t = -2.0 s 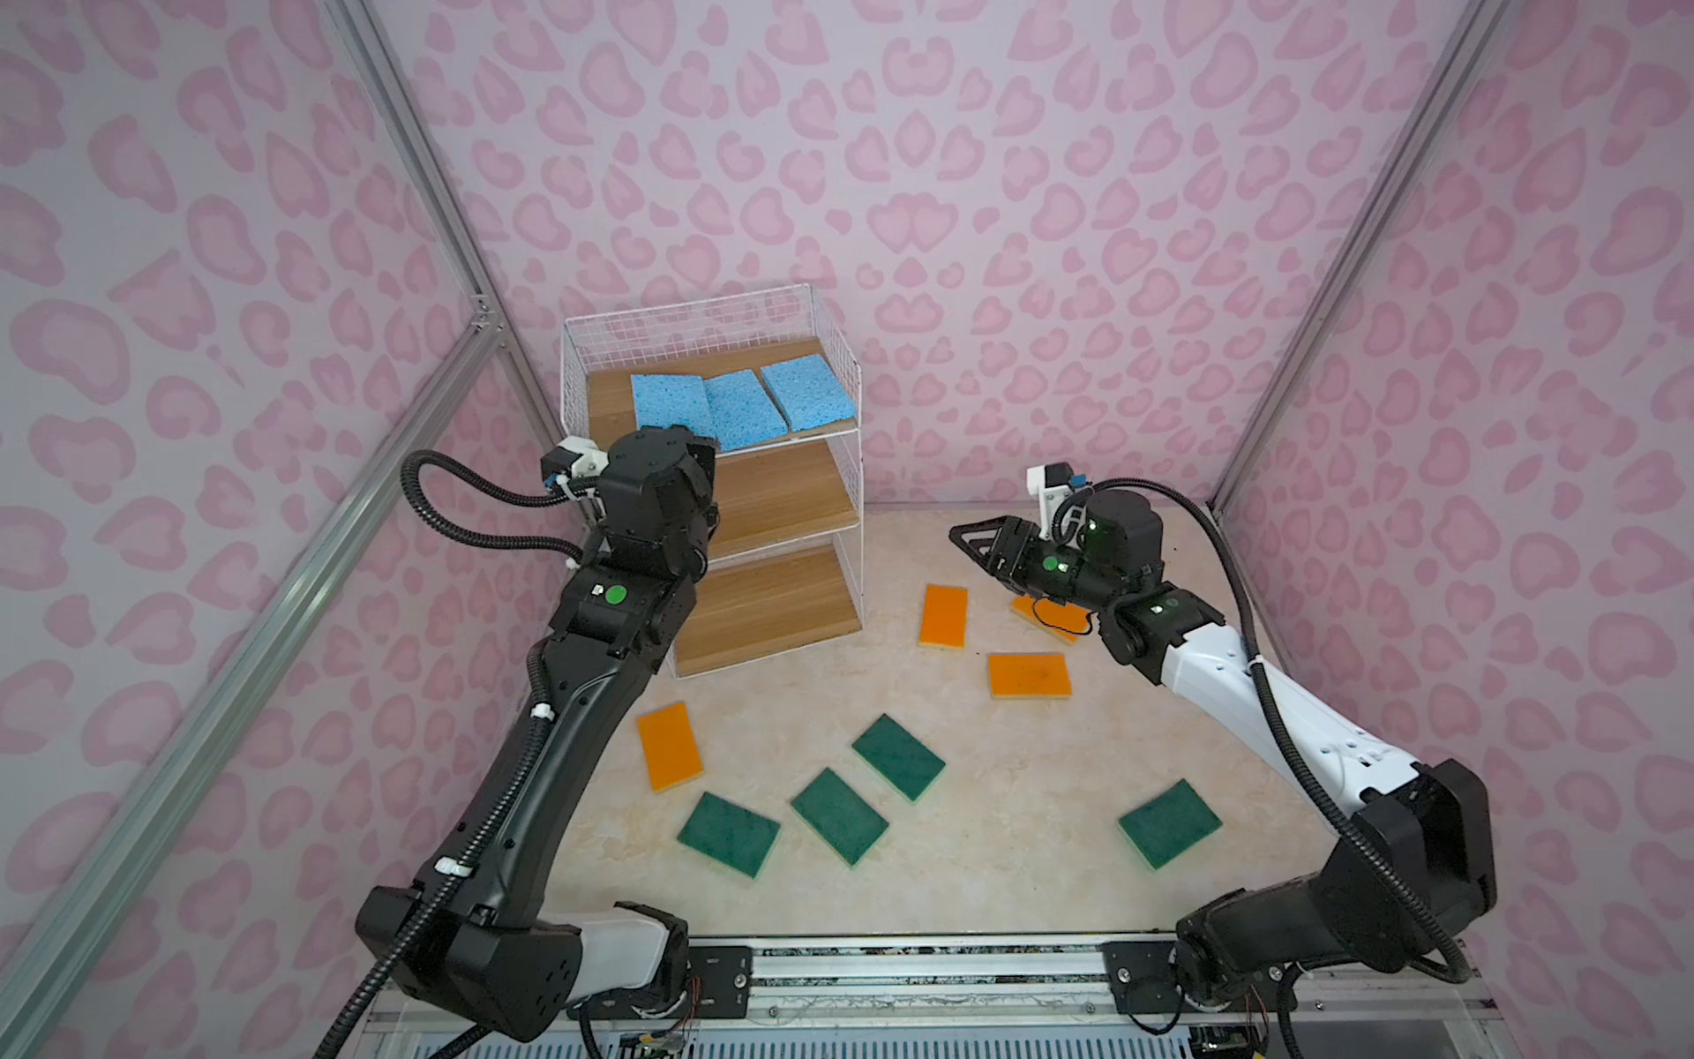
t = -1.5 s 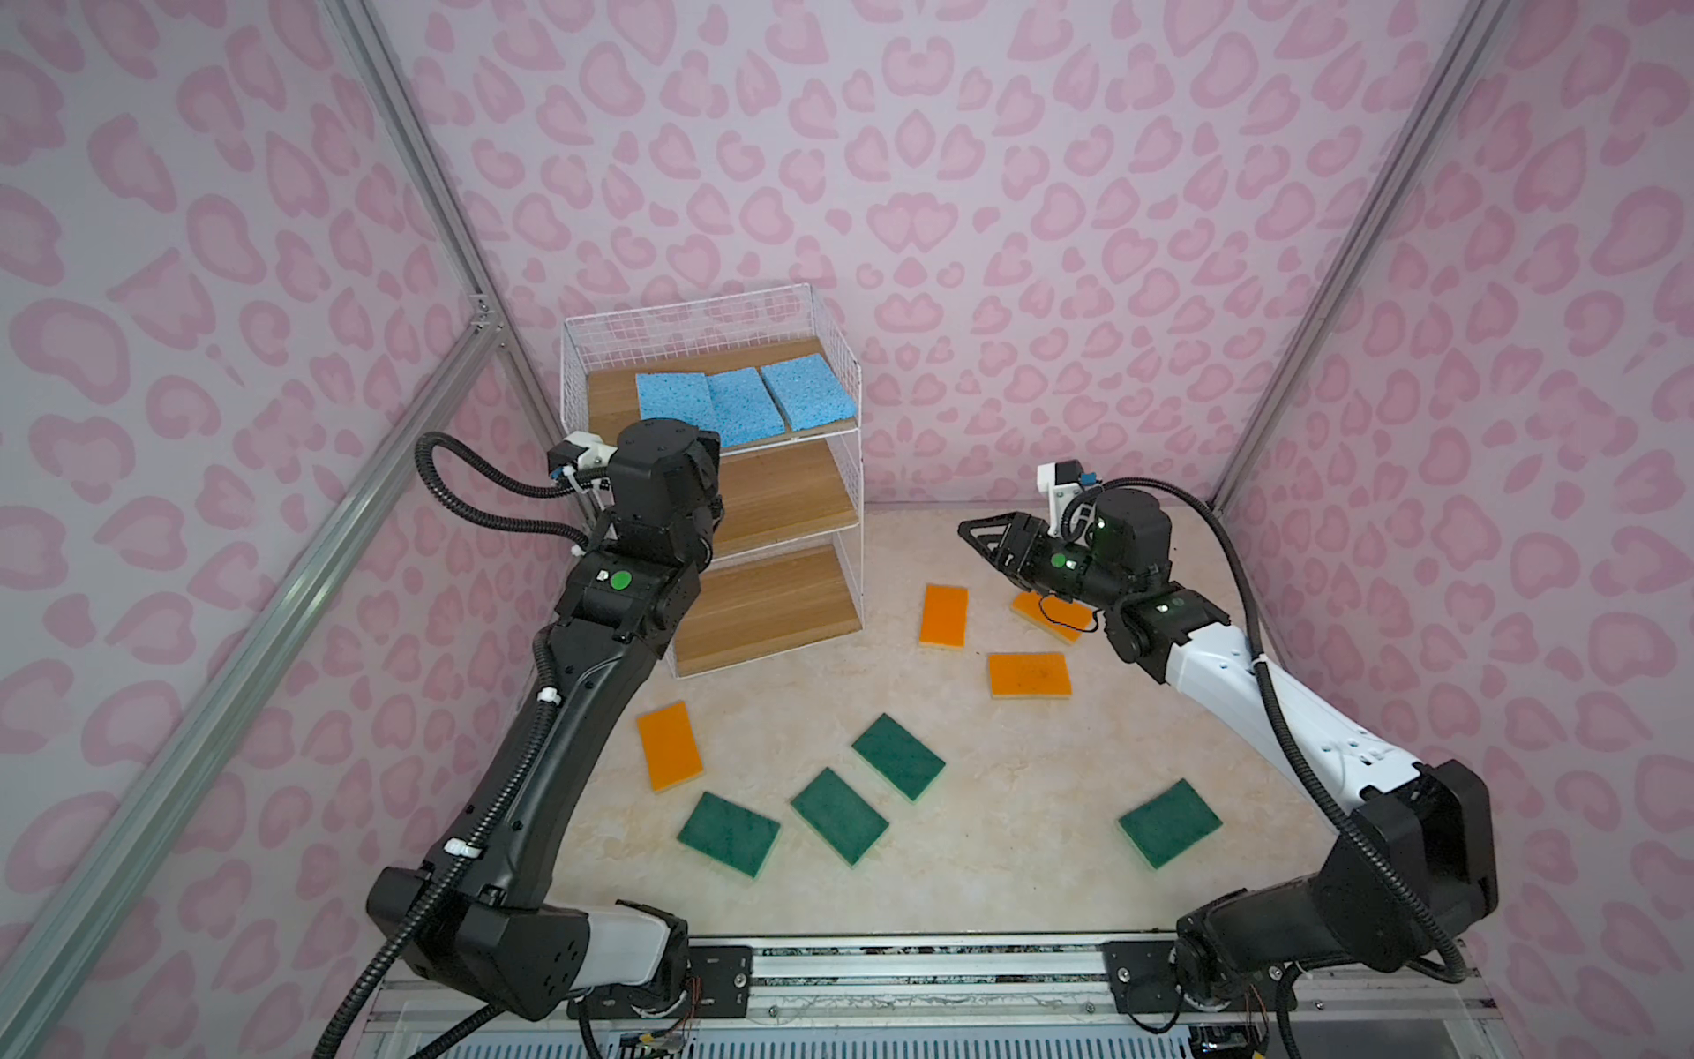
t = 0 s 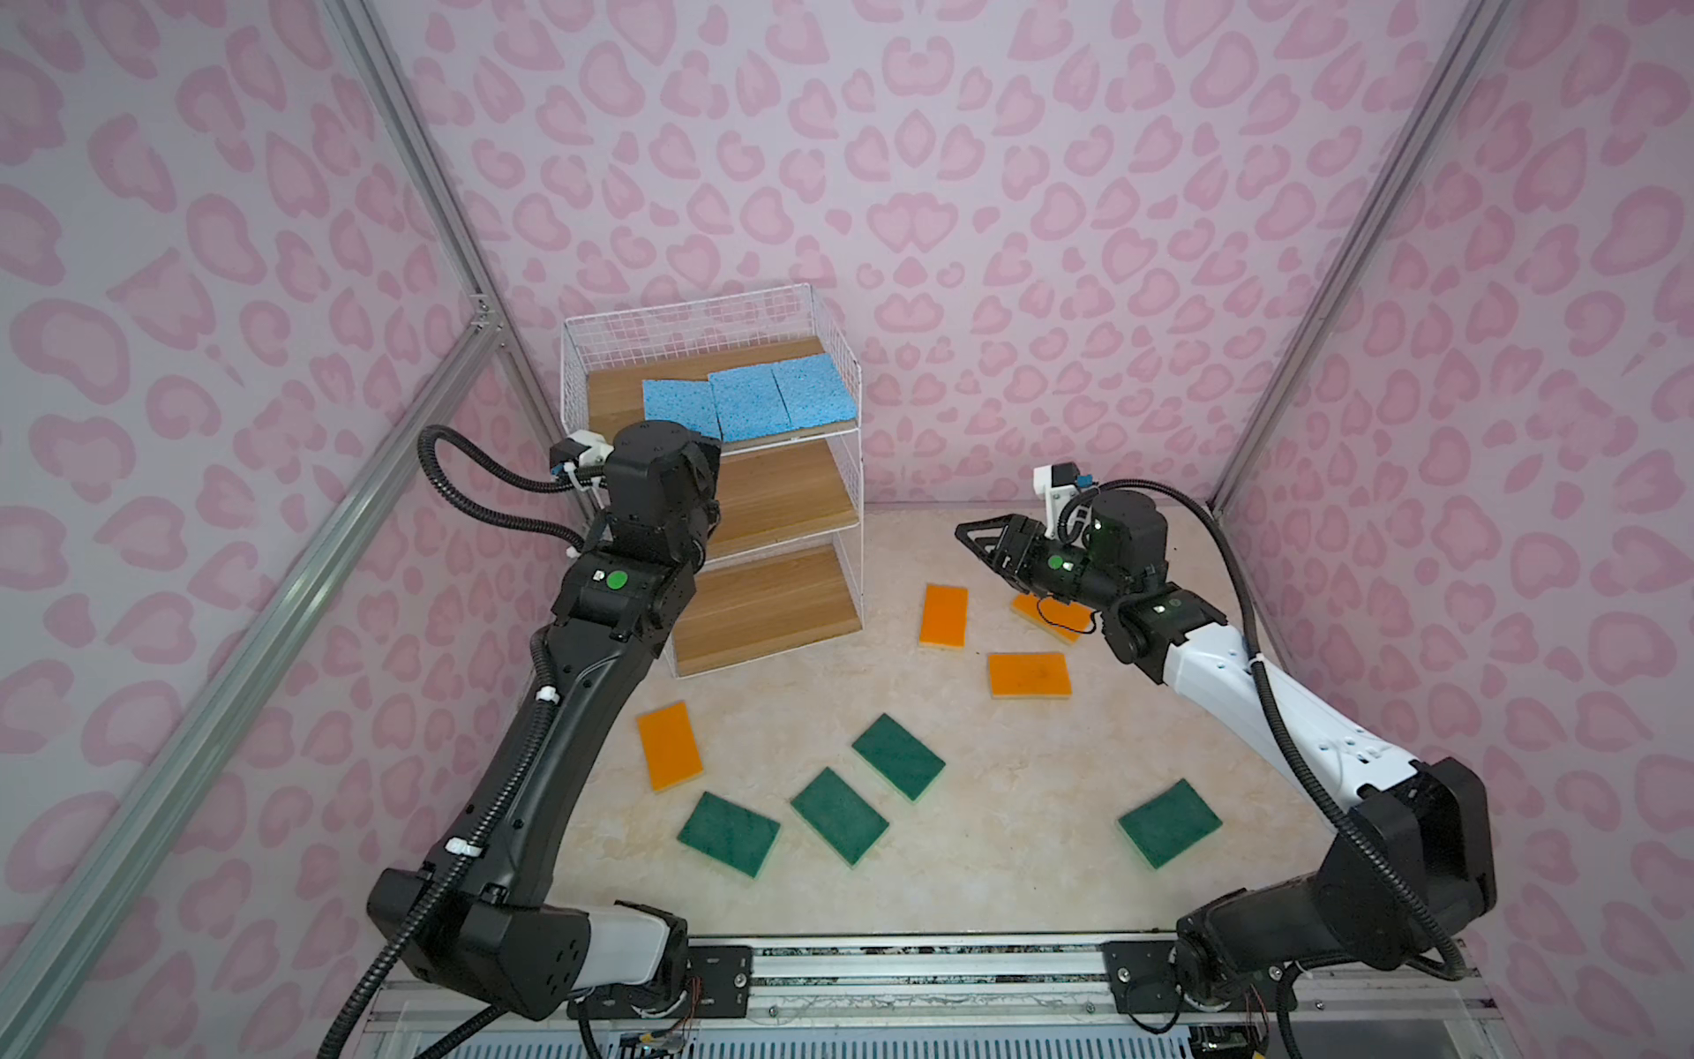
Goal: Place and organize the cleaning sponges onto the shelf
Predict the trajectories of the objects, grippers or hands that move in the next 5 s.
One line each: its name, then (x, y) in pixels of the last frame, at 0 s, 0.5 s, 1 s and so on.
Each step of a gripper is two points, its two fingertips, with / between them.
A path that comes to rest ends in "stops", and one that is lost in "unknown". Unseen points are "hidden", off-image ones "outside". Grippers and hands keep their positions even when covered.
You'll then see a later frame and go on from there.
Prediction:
robot's left gripper: (689, 434)/(689, 431) (687, 449)/(691, 415) (685, 483)/(697, 412) (665, 491)/(671, 453) (671, 474)/(674, 455) (678, 462)/(681, 443) (680, 457)/(684, 434) (669, 485)/(681, 427) (698, 591)/(742, 544) (788, 716)/(843, 699) (828, 743)/(871, 734)
robot's right gripper: (958, 530)/(973, 543) (958, 530)/(972, 543) (956, 531)/(971, 544) (948, 536)/(964, 549) (947, 536)/(963, 549) (952, 533)/(968, 546) (955, 531)/(972, 544) (956, 529)/(972, 543) (961, 573)/(982, 583) (986, 656)/(1010, 666) (999, 678)/(1023, 691)

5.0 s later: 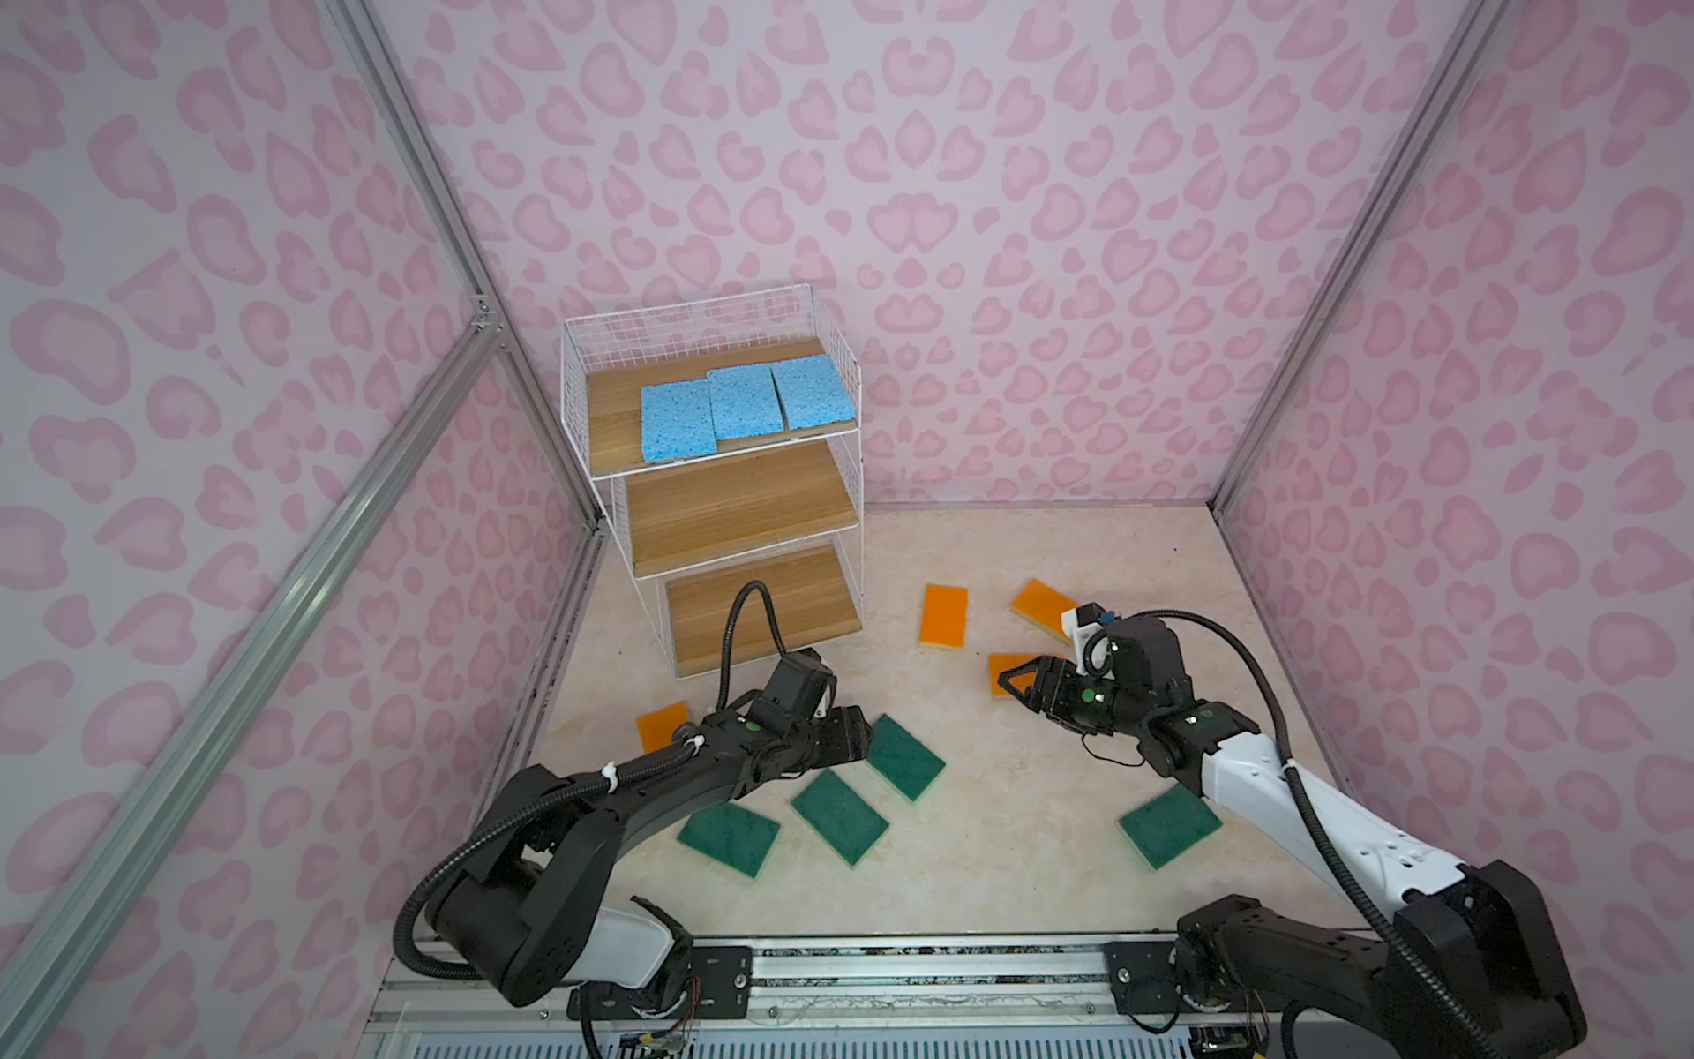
green sponge: (897, 755) (901, 755) (909, 752) (910, 733) (889, 700) (887, 700) (882, 695) (876, 691) (863, 635) (823, 535) (823, 503)
robot's left gripper: (828, 743)/(871, 734) (855, 746)/(886, 741) (873, 739)/(876, 739) (877, 715)/(879, 715) (847, 685)/(849, 684) (843, 685)/(845, 684) (839, 681)/(841, 680) (831, 678)/(839, 675) (763, 690)/(811, 671) (752, 717)/(801, 697) (750, 717)/(799, 699)
robot's right gripper: (999, 678)/(1023, 691) (996, 676)/(1019, 690) (995, 675)/(1018, 687) (996, 671)/(1022, 686) (962, 683)/(981, 691) (920, 693)/(934, 696) (910, 698)/(921, 699) (914, 702)/(915, 702) (903, 649)/(904, 649) (859, 553)/(860, 554) (851, 513)/(854, 517)

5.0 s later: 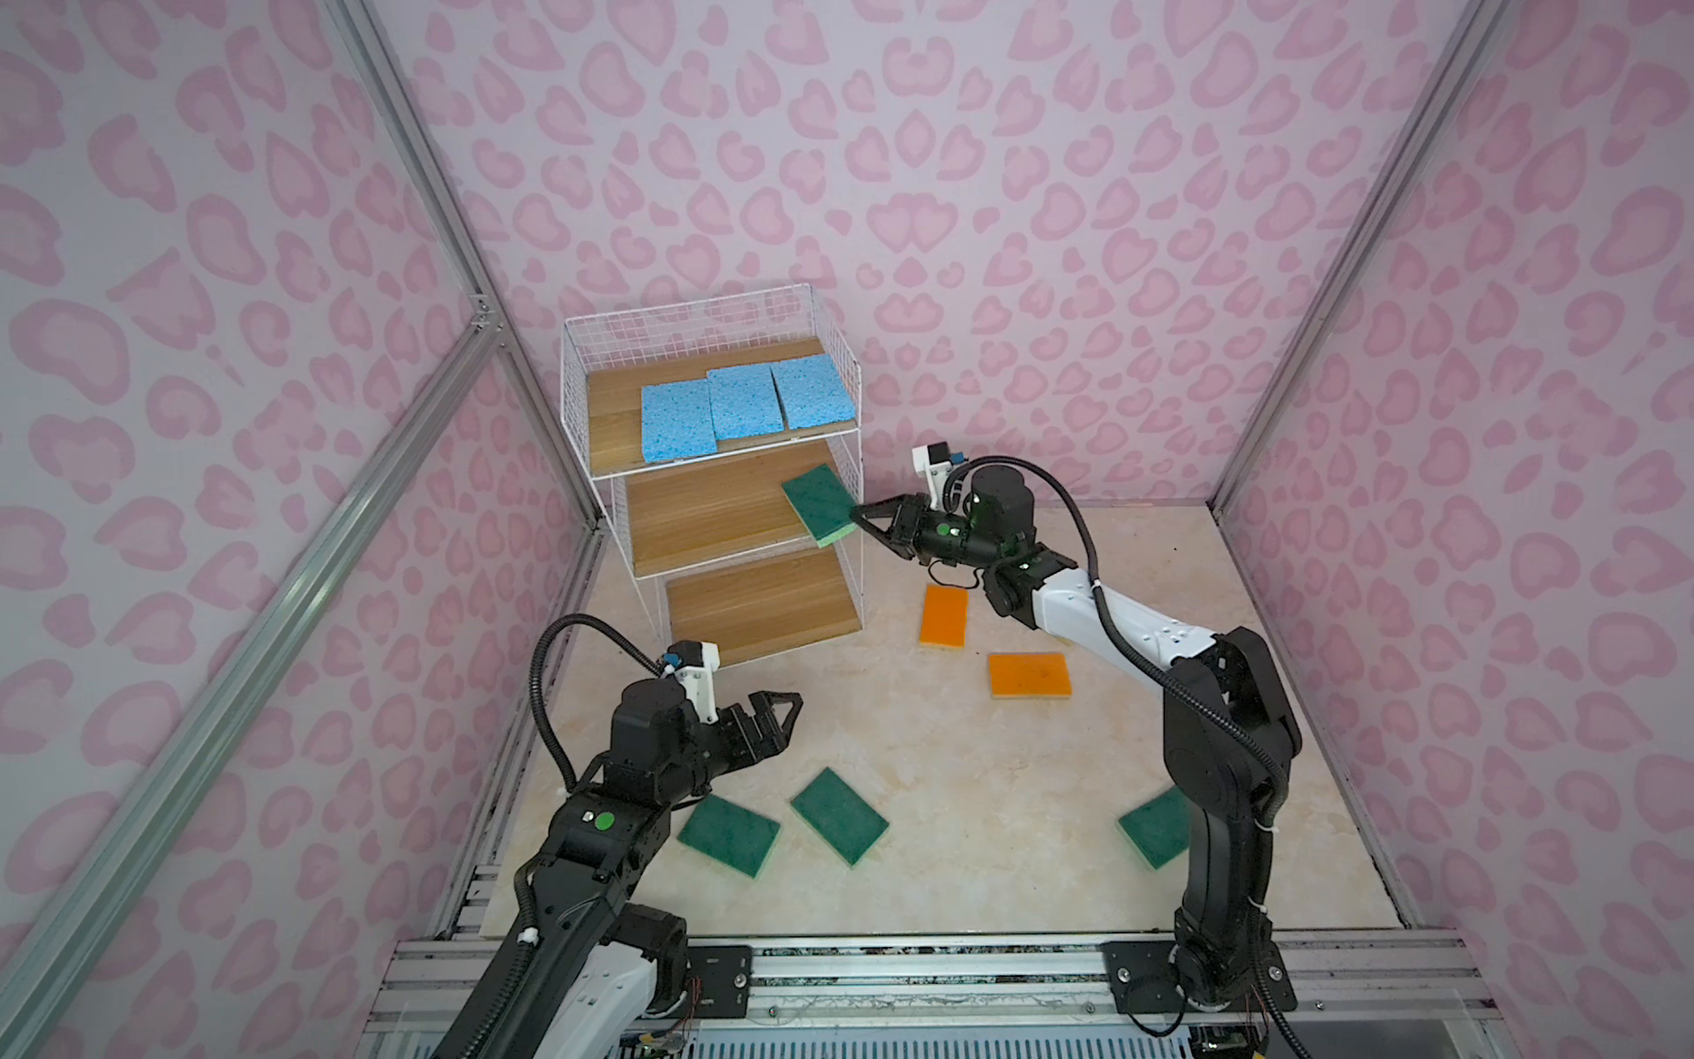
green sponge: (839, 813) (839, 813) (839, 813) (839, 813) (839, 813) (839, 813) (839, 813) (845, 815) (863, 797) (847, 717) (847, 667)
robot's left gripper: (750, 717)/(799, 699) (751, 717)/(800, 700) (750, 715)/(799, 697) (742, 731)/(789, 713) (743, 739)/(789, 721) (755, 759)/(792, 746) (782, 799)/(823, 792) (797, 795)/(829, 790) (820, 766)/(824, 765) (810, 684)/(813, 683) (802, 634)/(804, 633)
robot's right gripper: (851, 513)/(854, 517) (848, 508)/(862, 525) (850, 554)/(862, 560) (836, 539)/(843, 541) (824, 522)/(831, 525) (835, 538)/(854, 546) (905, 586)/(927, 592) (955, 619)/(978, 626) (968, 630)/(989, 639) (952, 649)/(974, 657) (908, 666)/(926, 671)

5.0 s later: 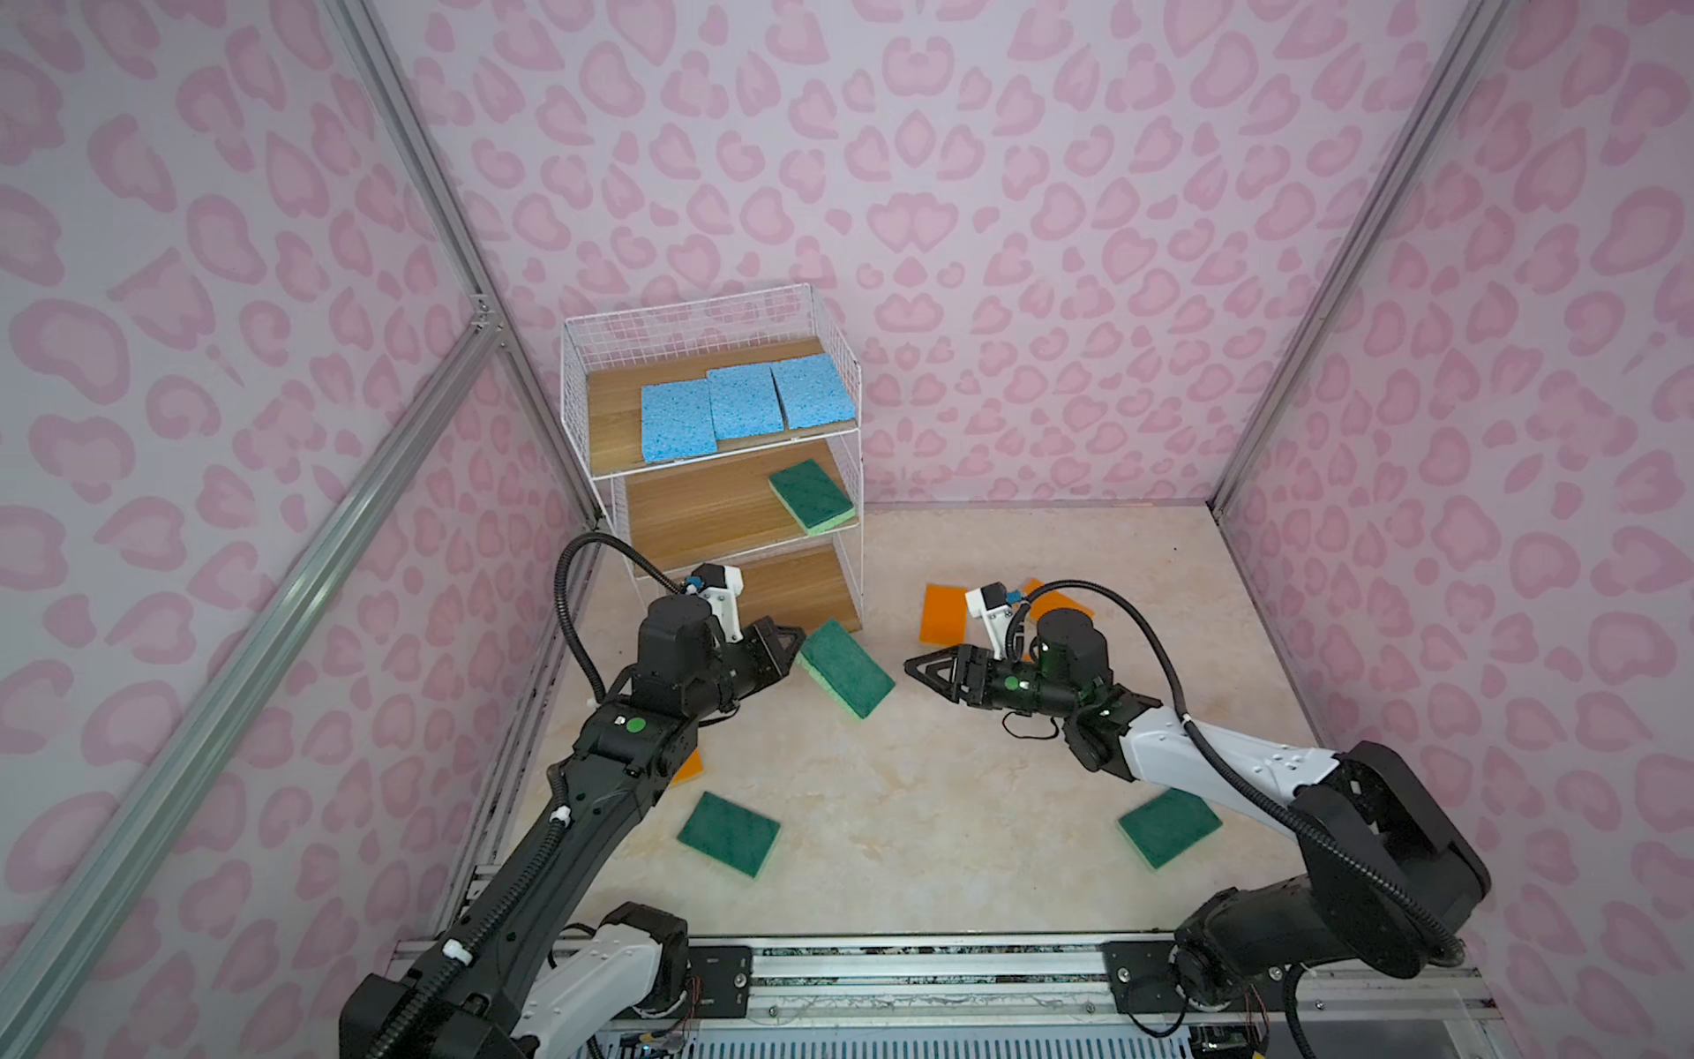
green sponge: (847, 667) (845, 658) (843, 649) (842, 643) (810, 607) (778, 571) (761, 545) (753, 525) stops
robot's left gripper: (802, 634)/(804, 633) (796, 614)/(797, 613) (791, 613)/(797, 608) (749, 642)/(797, 615) (707, 702)/(762, 672) (708, 735)/(762, 704) stops
robot's right gripper: (908, 666)/(926, 671) (878, 661)/(886, 667) (876, 654)/(876, 655) (881, 647)/(882, 647) (885, 627)/(886, 627) (831, 572)/(831, 572) (795, 538)/(796, 539) (790, 529)/(790, 529) (791, 522)/(796, 524) (780, 518)/(803, 525) (789, 530)/(814, 535)

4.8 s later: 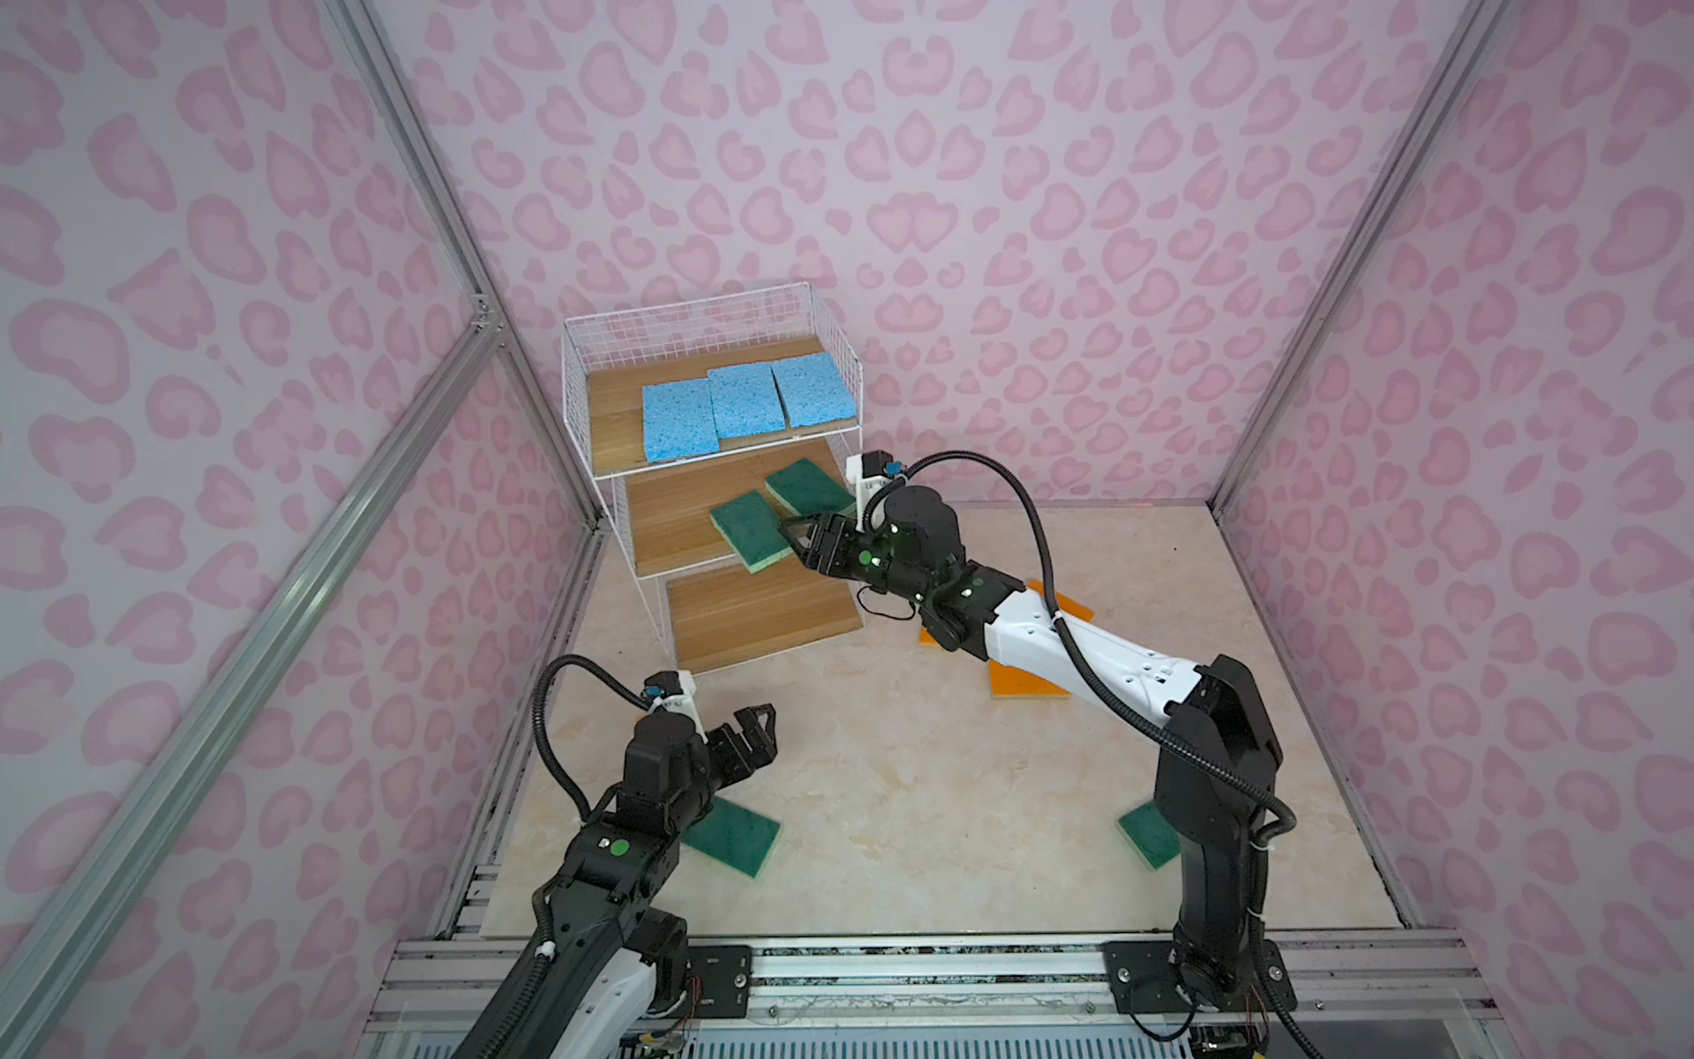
robot's left gripper: (715, 735)/(771, 709) (713, 734)/(767, 708) (719, 753)/(769, 723) (720, 755)/(770, 725) (722, 754)/(771, 724) (724, 753)/(773, 725) (724, 753)/(773, 725) (724, 753)/(773, 725) (724, 744)/(773, 716) (727, 738)/(780, 712) (790, 745)/(848, 736)
robot's right gripper: (780, 523)/(807, 530) (787, 567)/(812, 572) (772, 565)/(788, 580) (767, 538)/(777, 554) (772, 541)/(774, 544) (777, 533)/(779, 538) (786, 519)/(788, 524) (781, 506)/(788, 527) (775, 527)/(786, 555) (790, 539)/(806, 563) (897, 595)/(927, 608)

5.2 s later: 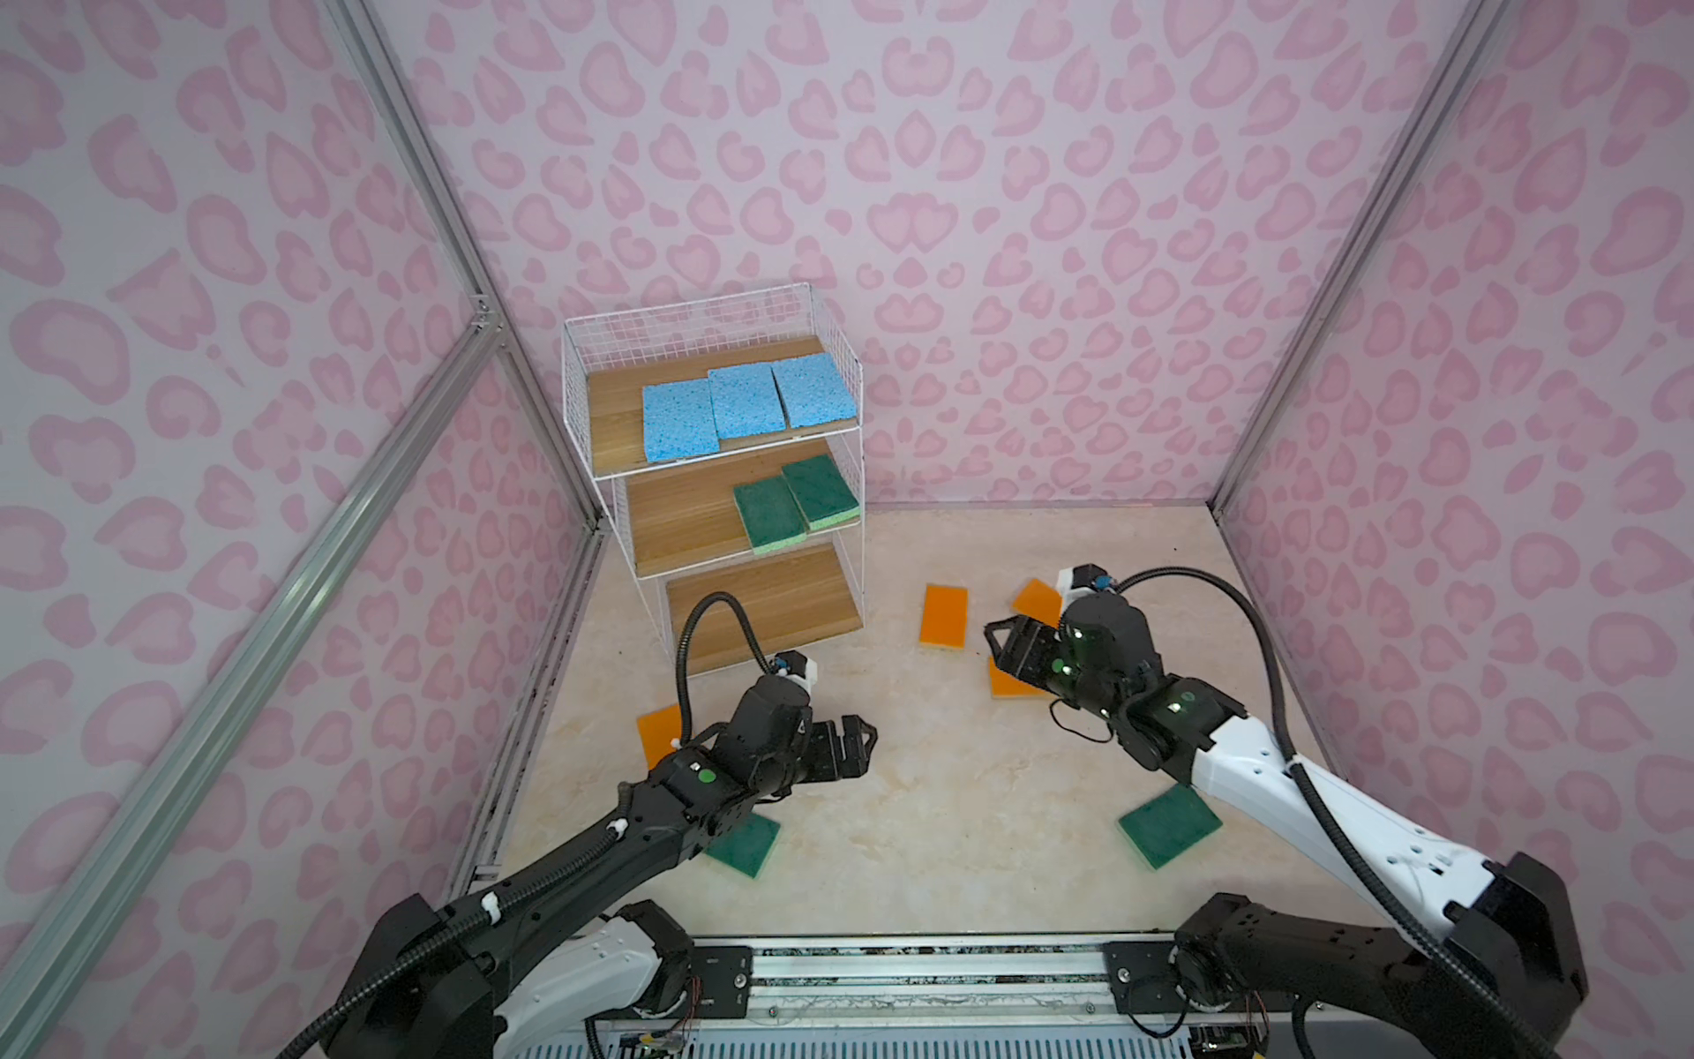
green sponge: (1167, 823) (1167, 823) (1159, 816) (1068, 784) (1011, 765) (1011, 765) (1011, 765) (1006, 762) (963, 680) (910, 614) (882, 604)
robot's left gripper: (814, 740)/(874, 734) (865, 740)/(924, 739) (862, 751)/(920, 748) (856, 756)/(914, 753) (848, 763)/(896, 761) (875, 759)/(930, 763) (857, 758)/(914, 757) (838, 768)/(894, 761) (820, 731)/(859, 715) (836, 692)/(859, 677) (851, 668)/(868, 655)
robot's right gripper: (984, 628)/(1021, 644) (1121, 745)/(1158, 777) (1120, 785)/(1151, 821) (1022, 748)/(1056, 772) (919, 690)/(949, 705) (1012, 740)/(1041, 758) (1022, 767)/(1045, 785) (1025, 765)/(1029, 768) (1000, 698)/(1000, 699) (933, 610)/(934, 611) (896, 591)/(896, 591)

